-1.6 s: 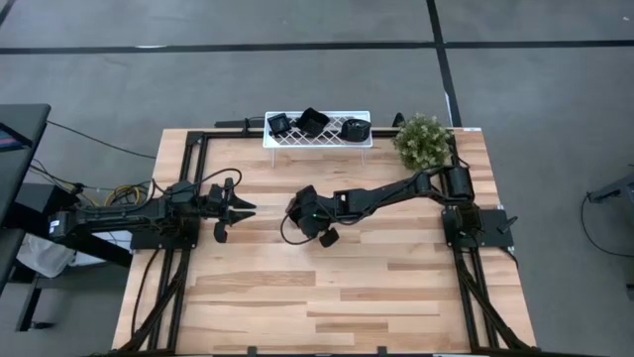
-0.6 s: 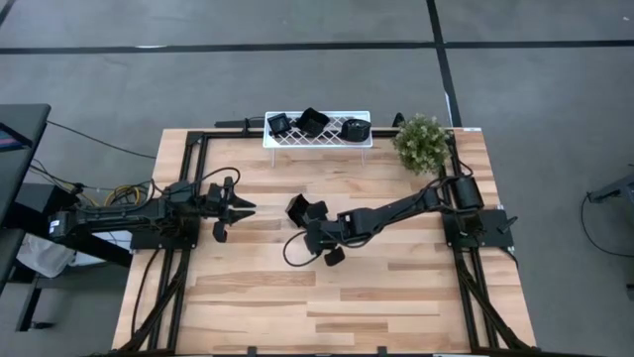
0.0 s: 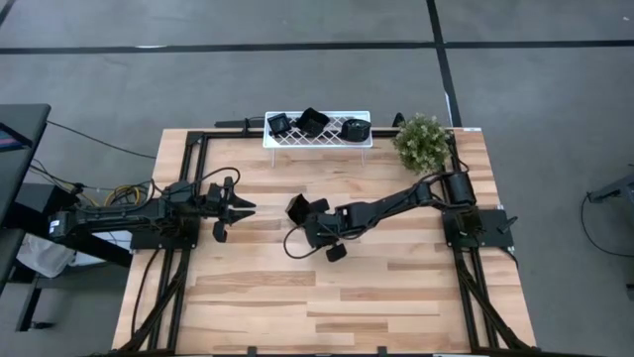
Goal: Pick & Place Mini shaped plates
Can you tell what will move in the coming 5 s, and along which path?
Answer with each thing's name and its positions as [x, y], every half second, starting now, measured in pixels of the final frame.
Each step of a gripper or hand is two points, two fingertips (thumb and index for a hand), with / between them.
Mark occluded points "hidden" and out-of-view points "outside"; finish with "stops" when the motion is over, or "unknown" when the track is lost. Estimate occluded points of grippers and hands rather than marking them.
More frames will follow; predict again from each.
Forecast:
black square mini dish: [299, 210] [291, 206] [283, 202] stops
black round mini dish: [314, 217] [314, 216] [313, 215] [313, 215] [313, 215] [316, 211] [321, 203] [327, 195] [342, 156] [353, 123] [354, 125]
robot's right gripper: [316, 236]/[314, 230] [313, 233]/[311, 228] [314, 229]/[314, 228] [314, 233]/[311, 226] [314, 233]/[312, 226] [313, 229]/[312, 228] [314, 226]/[314, 226] [329, 209]/[329, 209] [352, 159]/[352, 159] [356, 134]/[356, 134] [355, 137]/[354, 134]

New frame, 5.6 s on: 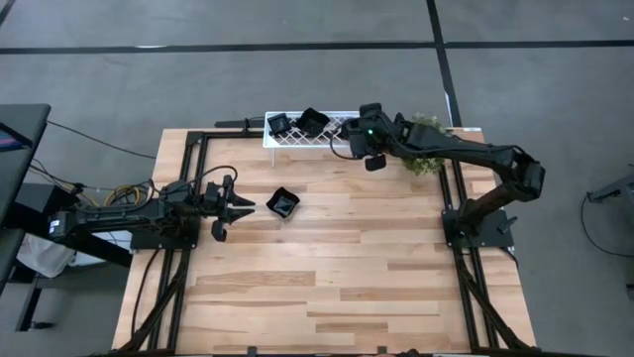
black square mini dish: [283, 202] [283, 202] [283, 202] [283, 202] [283, 202] [283, 202] [286, 202] [283, 199] [281, 193] [289, 178] [305, 141]
robot's right gripper: [360, 138]/[359, 127] [353, 150]/[353, 138] [329, 196]/[325, 189] [304, 216]/[299, 210] [294, 217]/[289, 212] [294, 215]/[289, 210] [296, 213]/[293, 210] [291, 209]/[291, 209] [292, 203]/[291, 203] [302, 189]/[302, 189] [315, 154]/[315, 154]

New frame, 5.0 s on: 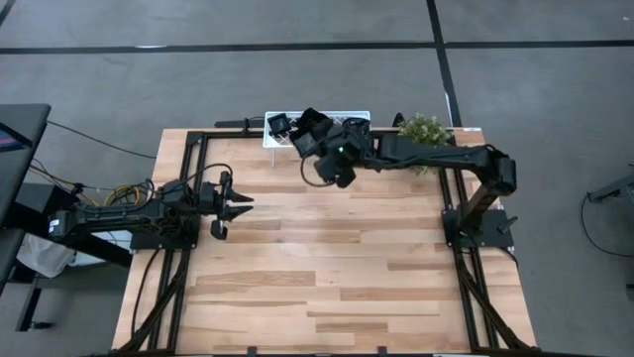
black square mini dish: [305, 141] [313, 116] [314, 111] [310, 108] [310, 116] stops
human hand: outside outside [374, 355]/[355, 342] [367, 352]/[344, 337] [363, 353]/[340, 340] [362, 353]/[339, 340] [362, 346]/[337, 331] [361, 341]/[333, 325] [363, 343]/[337, 327] outside outside
robot's left gripper: [254, 201]/[253, 207] [255, 193]/[255, 199] [250, 178]/[252, 183] stops
robot's right gripper: [315, 154]/[315, 154] [321, 130]/[321, 130] [322, 124]/[322, 124] [318, 119]/[318, 119] [321, 127]/[321, 127] [322, 127]/[322, 127] [323, 126]/[323, 126] [323, 125]/[323, 125] [323, 126]/[320, 123] [325, 114]/[324, 109] [345, 178]/[345, 177]

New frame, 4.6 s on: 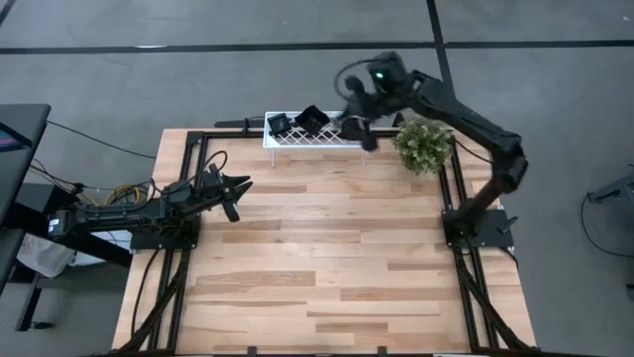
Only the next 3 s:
robot's left gripper: [250, 178]/[252, 183] [250, 178]/[253, 183] [250, 178]/[252, 182] [243, 174]/[245, 179] [226, 163]/[227, 168] [217, 161]/[219, 166] [219, 166]/[219, 171]
robot's right gripper: [331, 127]/[330, 123] [346, 182]/[346, 181] [366, 199]/[366, 198] [375, 205]/[375, 205] [375, 208]/[375, 207] [392, 204]/[391, 203] [397, 203]/[396, 202]

